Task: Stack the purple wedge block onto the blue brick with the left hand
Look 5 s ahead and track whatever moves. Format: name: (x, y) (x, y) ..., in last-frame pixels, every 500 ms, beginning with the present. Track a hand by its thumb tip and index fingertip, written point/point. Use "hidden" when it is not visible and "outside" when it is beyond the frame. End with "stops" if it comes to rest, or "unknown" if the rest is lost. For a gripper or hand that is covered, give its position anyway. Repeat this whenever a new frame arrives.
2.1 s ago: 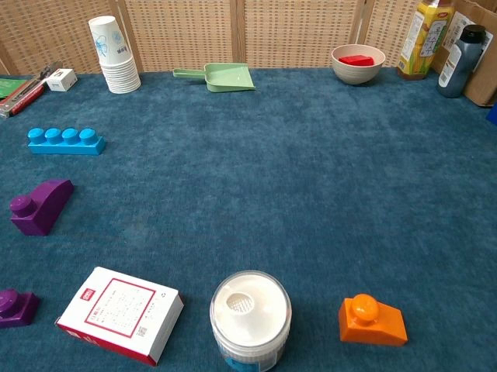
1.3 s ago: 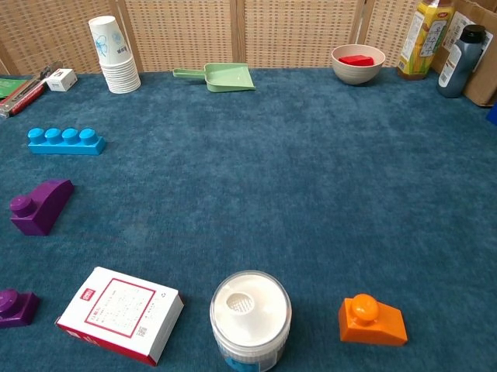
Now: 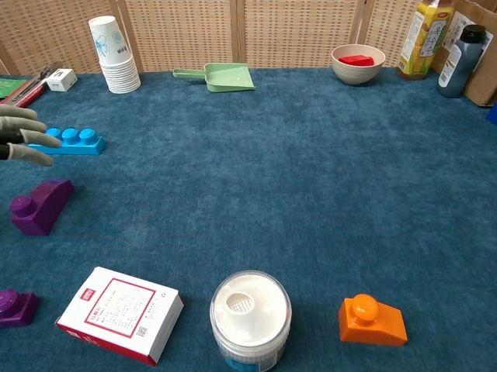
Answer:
purple wedge block: (42, 206) (45, 206) (47, 204) (41, 196) (20, 179) hidden hidden (5, 117) (21, 108) (41, 113) (55, 118)
left robot hand: (0, 200)/(52, 163) (15, 211)/(83, 179) (24, 213)/(77, 191) (21, 208)/(56, 189) (8, 190)/(31, 169) outside outside (3, 126)/(11, 102) (19, 120)/(30, 95) (41, 123)/(50, 98) (56, 128)/(64, 103)

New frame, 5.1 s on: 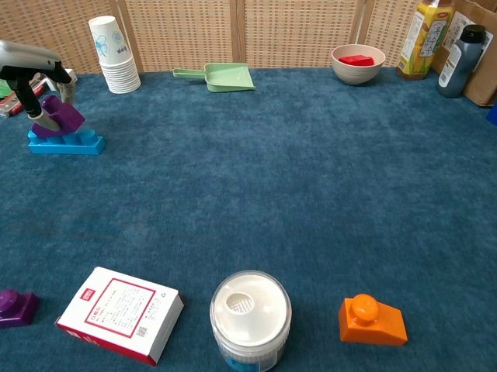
purple wedge block: (58, 119) (65, 121) (67, 122) (68, 124) stops
left robot hand: (59, 129)/(67, 104) (68, 131)/(74, 105) (70, 132)/(75, 107) (72, 134)/(78, 108) (75, 136)/(81, 110) (75, 138)/(80, 112) (75, 138)/(81, 112) (76, 134)/(80, 108) (76, 137)/(84, 111) (74, 135)/(87, 110) (74, 133)/(80, 109)

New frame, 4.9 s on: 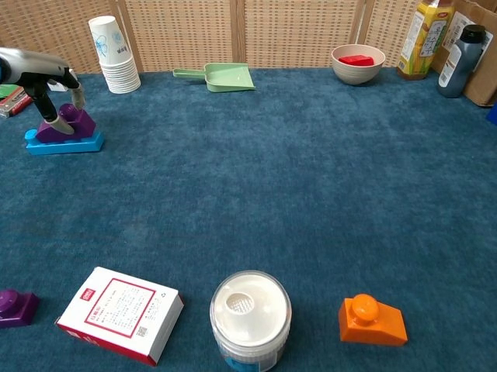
left robot hand: (73, 133)/(79, 109) (78, 135)/(84, 111) (81, 138)/(86, 113) (79, 138)/(89, 107) (71, 126)/(94, 78) (66, 114)/(85, 60) (64, 90)/(77, 51) (62, 58)/(75, 51) (67, 46)/(85, 62) (87, 49)/(107, 73) (96, 55)/(115, 79)

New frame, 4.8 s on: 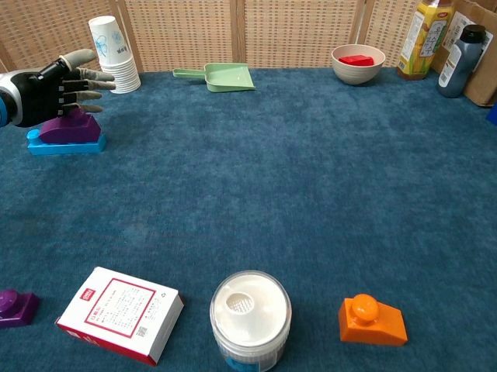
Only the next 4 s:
left robot hand: (96, 54)/(114, 77) (98, 57)/(116, 81) (99, 63)/(115, 85) (98, 60)/(114, 83) (87, 27)/(110, 54) (55, 1)/(85, 31) (0, 0)/(33, 32) outside outside

